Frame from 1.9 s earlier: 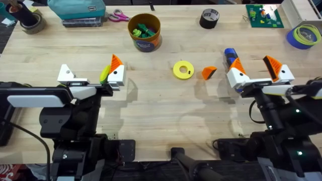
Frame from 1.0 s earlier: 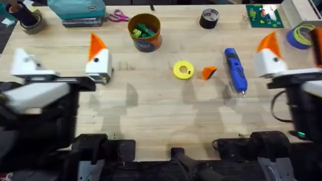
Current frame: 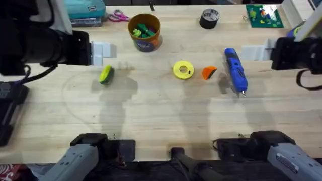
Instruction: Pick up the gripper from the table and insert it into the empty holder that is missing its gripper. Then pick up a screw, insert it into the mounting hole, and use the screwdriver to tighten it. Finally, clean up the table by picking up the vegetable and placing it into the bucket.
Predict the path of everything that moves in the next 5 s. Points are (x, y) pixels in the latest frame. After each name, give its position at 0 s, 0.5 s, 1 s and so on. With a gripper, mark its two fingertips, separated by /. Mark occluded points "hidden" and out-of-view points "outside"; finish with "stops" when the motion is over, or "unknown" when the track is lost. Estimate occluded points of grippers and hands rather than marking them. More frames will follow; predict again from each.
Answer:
left gripper: (66, 49)/(115, 52) (73, 50)/(119, 54) (77, 60)/(116, 69) (79, 67)/(119, 78) (92, 70)/(109, 78) (96, 70)/(107, 78) (82, 46)/(95, 54) (66, 31)/(85, 40) (54, 28)/(93, 40) (49, 18)/(103, 32) (49, 7)/(107, 21)

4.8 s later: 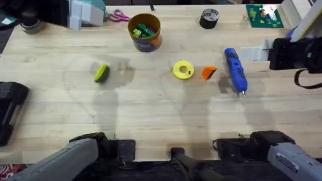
left gripper: (47, 9)/(105, 23) (51, 6)/(109, 18) (54, 3)/(114, 14) (56, 9)/(118, 15) (60, 25)/(122, 28) (68, 35)/(129, 46) (84, 43)/(140, 60) (100, 51)/(150, 73) (118, 63)/(158, 92) (135, 75)/(166, 112) (136, 76)/(166, 114)

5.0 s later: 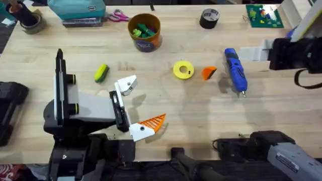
right gripper: (241, 55)/(285, 54) (240, 55)/(284, 54) (240, 55)/(284, 54) (228, 56)/(270, 50) (211, 63)/(246, 51) (204, 71)/(230, 61) (199, 75)/(223, 66) (197, 75)/(219, 66) (198, 76)/(216, 68) (200, 77)/(213, 71) (202, 77)/(209, 73)

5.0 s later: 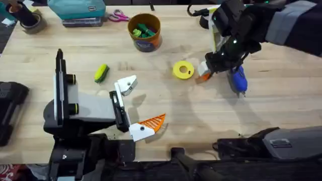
orange gripper finger: (208, 73) (211, 66) (212, 57) (203, 42) (194, 28) (185, 20) (177, 39) (168, 51) (164, 66) (162, 76) (160, 81)
right gripper: (202, 77)/(209, 73) (207, 69)/(215, 65) (210, 59)/(218, 57) (200, 44)/(208, 46) (191, 29)/(198, 34) (182, 20)/(189, 29) (177, 38)/(183, 47) (168, 50)/(173, 57) (164, 65)/(169, 72) (161, 75)/(166, 82) (159, 80)/(164, 86)

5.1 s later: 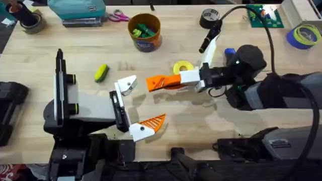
orange gripper finger: (158, 82) (158, 87) (156, 90) (148, 85) (147, 85) (146, 85) (145, 86) (145, 87) (146, 88) stops
right gripper: (157, 81)/(163, 87) (157, 86)/(163, 93) (156, 89)/(162, 96) (148, 84)/(153, 91) (148, 85)/(153, 92) (147, 85)/(152, 92) (146, 85)/(151, 92) (146, 86)/(151, 93) (147, 87)/(152, 94) (147, 89)/(152, 96) (146, 90)/(151, 96)

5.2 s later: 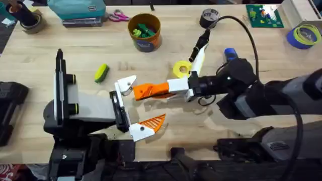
orange gripper finger: (145, 91) (144, 90) (144, 89) (143, 89) (141, 88) (137, 86) stops
right gripper: (145, 90)/(150, 97) (144, 89)/(149, 96) (144, 88)/(149, 96) (143, 88)/(148, 95) (141, 87)/(146, 94) (137, 85)/(142, 92) (135, 84)/(139, 91) (135, 83)/(139, 91) (135, 82)/(140, 92) stops

